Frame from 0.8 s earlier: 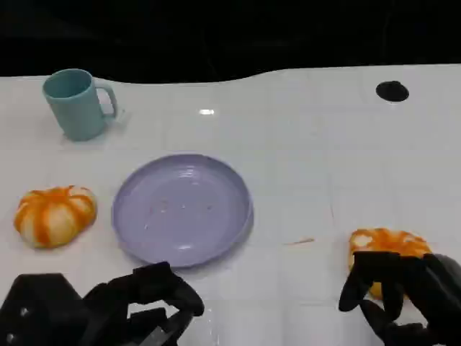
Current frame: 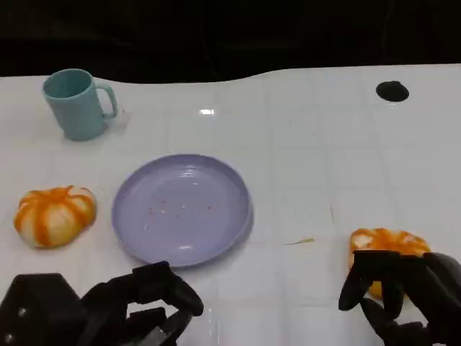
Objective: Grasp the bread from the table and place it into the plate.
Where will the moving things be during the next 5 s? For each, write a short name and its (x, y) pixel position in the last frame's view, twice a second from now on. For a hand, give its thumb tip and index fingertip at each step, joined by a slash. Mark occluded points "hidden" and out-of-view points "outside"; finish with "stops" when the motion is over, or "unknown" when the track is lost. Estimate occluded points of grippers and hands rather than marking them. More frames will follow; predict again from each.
orange-striped bread bun: (389, 263) (389, 263) (389, 263) (389, 263) (389, 263) (386, 261) (376, 249) (364, 232) (343, 213) (271, 195) (220, 183)
left robot hand: (187, 314)/(199, 311) (187, 315)/(198, 312) (186, 315)/(198, 312) (186, 315)/(197, 313) (188, 313)/(200, 311) (191, 312)/(203, 310) (193, 312)/(205, 310) (195, 311)/(208, 309) (198, 311)/(211, 309) (201, 316)/(214, 313) (211, 321)/(224, 319)
right robot hand: (363, 302)/(344, 306) (369, 301)/(347, 280) (375, 299)/(351, 254) (381, 298)/(354, 228) (379, 303)/(357, 226) (376, 297)/(358, 230) (365, 283)/(351, 227) (350, 266)/(340, 218) (326, 248)/(319, 207) (256, 227)/(248, 188) (206, 212)/(197, 174)

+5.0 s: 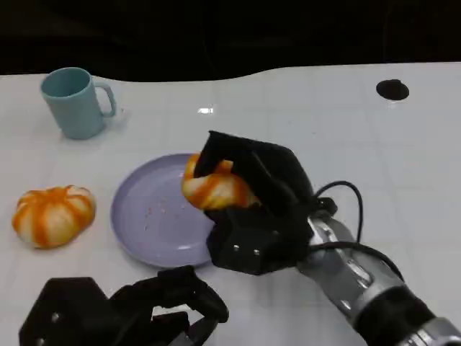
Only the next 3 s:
orange-striped bread bun: (220, 183) (202, 213) (190, 230) stops
left robot hand: (211, 321)/(224, 319) (212, 320)/(225, 317) (212, 316)/(225, 314) (210, 314)/(223, 312) (209, 314)/(222, 311) (206, 313)/(219, 311) (201, 313)/(214, 311)
right robot hand: (206, 212)/(197, 174) (193, 225)/(179, 175) (187, 228)/(167, 168) (218, 243)/(192, 176) (280, 267)/(252, 218) (345, 277)/(324, 280) (364, 298)/(344, 301)

